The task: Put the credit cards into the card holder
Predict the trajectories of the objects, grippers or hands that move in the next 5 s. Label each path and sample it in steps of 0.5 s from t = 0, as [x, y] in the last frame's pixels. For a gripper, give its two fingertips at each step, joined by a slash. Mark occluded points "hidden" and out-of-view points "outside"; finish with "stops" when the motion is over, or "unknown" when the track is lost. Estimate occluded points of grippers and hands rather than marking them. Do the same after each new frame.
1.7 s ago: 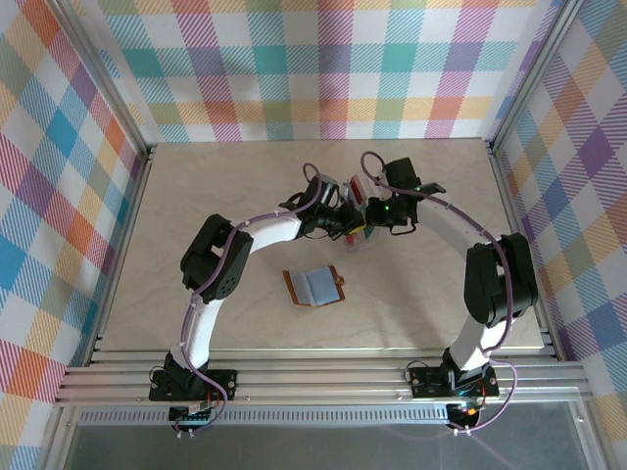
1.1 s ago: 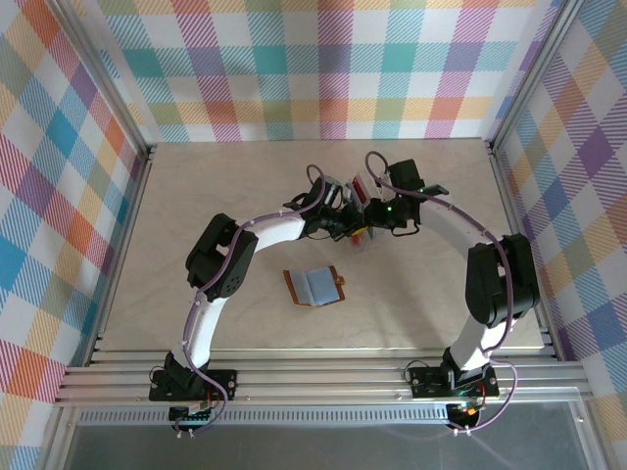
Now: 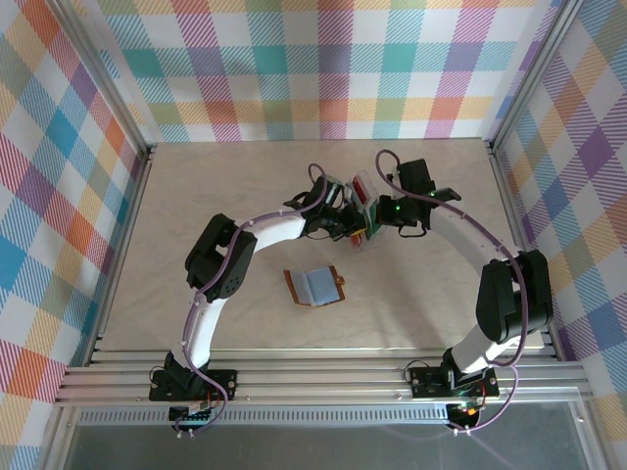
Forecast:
teal credit card: [371, 218] [369, 218] [347, 240] [324, 266] [313, 280] [317, 287] [312, 289] [308, 289] [305, 289] [301, 292] [298, 295]
robot's left gripper: [366, 228]/[367, 228] [363, 222]/[365, 221] [312, 264]/[318, 263] [290, 286]/[295, 285] [282, 292]/[287, 292] [282, 293]/[287, 293] [282, 293]/[287, 293] [282, 293]/[287, 293] [282, 293]/[287, 293] [285, 292]/[290, 292] [275, 303]/[275, 303]
robot's right gripper: [379, 215]/[379, 215] [383, 213]/[384, 213] [354, 241]/[354, 241] [329, 265]/[329, 265] [319, 278]/[319, 278] [321, 289]/[321, 289] [315, 291]/[316, 291] [310, 285]/[310, 285] [308, 289]/[308, 289] [305, 293]/[305, 293] [304, 294]/[305, 294]

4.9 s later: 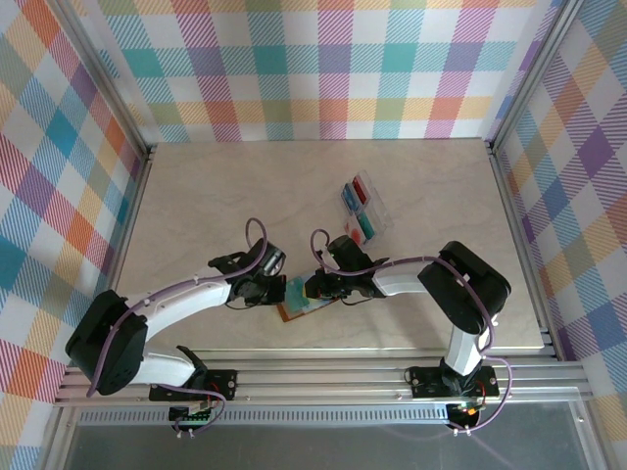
brown card holder: [305, 295] [306, 296] [307, 297] [308, 298] [309, 296] [312, 292] stops
robot's left gripper: [279, 296]/[279, 296] [276, 307]/[276, 307] [276, 307]/[276, 307] [276, 308]/[276, 308] [277, 308]/[277, 308] [281, 302]/[281, 302] [287, 291]/[287, 291] [297, 284]/[297, 284] stops
robot's right gripper: [304, 294]/[305, 294] [305, 295]/[305, 295] [308, 299]/[308, 299] [305, 299]/[305, 299] [300, 301]/[300, 301] [303, 297]/[304, 297] [307, 290]/[310, 290] [304, 292]/[313, 293] [308, 290]/[322, 289] [321, 280]/[333, 277] [328, 286]/[340, 283]

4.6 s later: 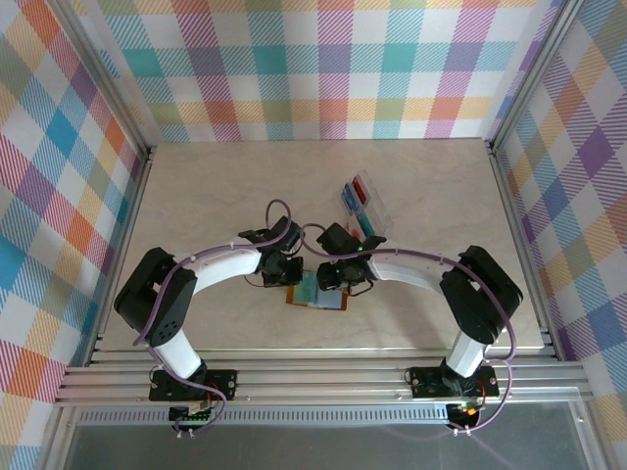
robot's left gripper: [293, 281]/[293, 281] [293, 284]/[293, 284] [291, 286]/[291, 286] [291, 288]/[291, 288] [291, 288]/[291, 288] [291, 288]/[291, 288] [291, 288]/[291, 288] [291, 288]/[292, 288] [292, 288]/[292, 288] [279, 287]/[281, 286] [266, 282]/[271, 279]
robot's right gripper: [324, 283]/[336, 280] [329, 286]/[340, 283] [335, 283]/[335, 283] [332, 283]/[332, 283] [326, 286]/[336, 283] [328, 286]/[334, 284] [329, 284]/[330, 284] [324, 284]/[324, 284] [307, 281]/[307, 281] [294, 282]/[299, 281] [285, 286]/[294, 284]

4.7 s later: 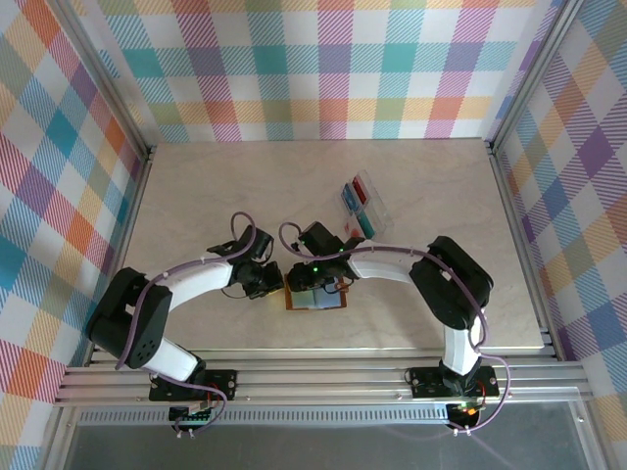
teal credit card: [364, 224] hidden hidden [364, 224] [364, 224] [364, 224] [364, 224] [363, 222] hidden hidden [345, 256]
robot's left gripper: [277, 288]/[280, 286] [265, 281]/[272, 277] [266, 282]/[275, 278] [267, 283]/[277, 279] [267, 284]/[277, 279] [267, 284]/[277, 280] [267, 285]/[277, 280] [267, 286]/[277, 281] [267, 287]/[277, 282] [265, 284]/[277, 279] [281, 275]/[297, 274]
robot's right gripper: [291, 286]/[298, 285] [284, 286]/[295, 284] [301, 256]/[316, 254] [347, 215]/[362, 215] [353, 224]/[367, 222] [356, 222]/[370, 219] [357, 223]/[368, 221] [354, 223]/[362, 222] [363, 220]/[363, 220] [363, 205]/[364, 205] [345, 251]/[345, 251]

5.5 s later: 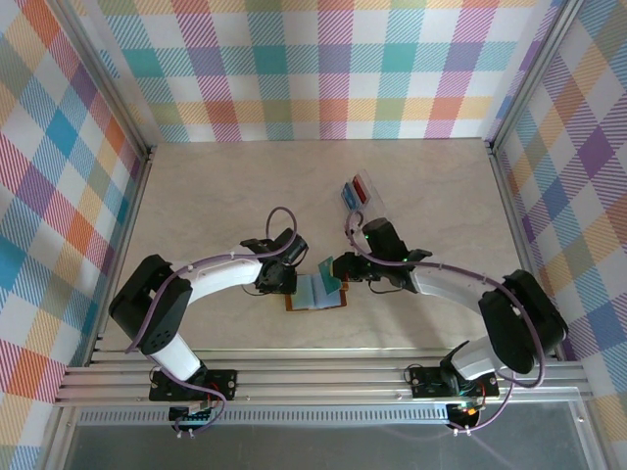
teal credit card: [330, 275] [325, 286] [319, 289] [314, 289] [309, 288] [306, 289] [303, 290] [301, 291] stops
robot's right gripper: [331, 271]/[331, 271] [324, 284]/[324, 284] [321, 287]/[321, 287] [315, 286]/[315, 286] [312, 282]/[312, 283] [304, 283]/[305, 283] [296, 284]/[306, 285] [305, 287]/[311, 287] [299, 293]/[299, 293] [298, 293]/[305, 293] [304, 291]/[310, 291]

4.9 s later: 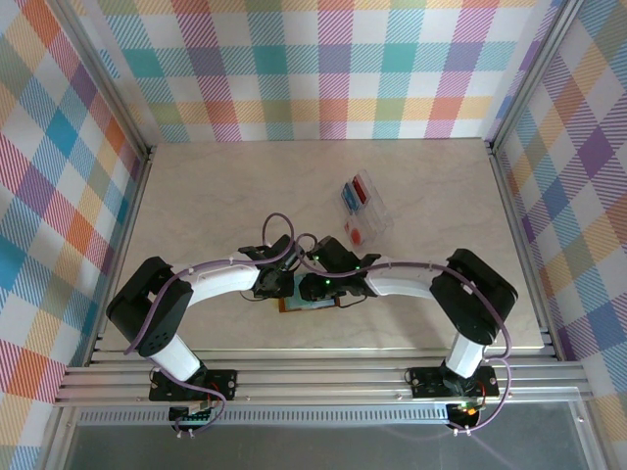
brown card holder: [309, 292] [308, 292] [308, 292] [308, 293] [308, 293] [309, 293] [309, 293] [309, 293] [307, 292] [301, 289] [293, 285]
teal credit card: [297, 292] [297, 292] [297, 292] [297, 292] [297, 292] [297, 292] [297, 292] [297, 292] [295, 291] [289, 290] [282, 288]
robot's left gripper: [279, 292]/[280, 292] [279, 292]/[280, 292] [279, 292]/[280, 292] [279, 292]/[280, 292] [279, 292]/[281, 292] [279, 292]/[280, 292] [279, 292]/[281, 293] [278, 294]/[280, 294] [279, 294]/[280, 294] [277, 291]/[279, 291] [258, 293]/[262, 291]
robot's right gripper: [303, 292]/[310, 291] [307, 290]/[313, 289] [306, 294]/[306, 294] [301, 296]/[304, 296] [310, 281]/[318, 279] [316, 282]/[324, 280] [318, 281]/[319, 281] [302, 288]/[302, 288] [287, 295]/[291, 294] [280, 294]/[284, 294] [266, 287]/[271, 287]

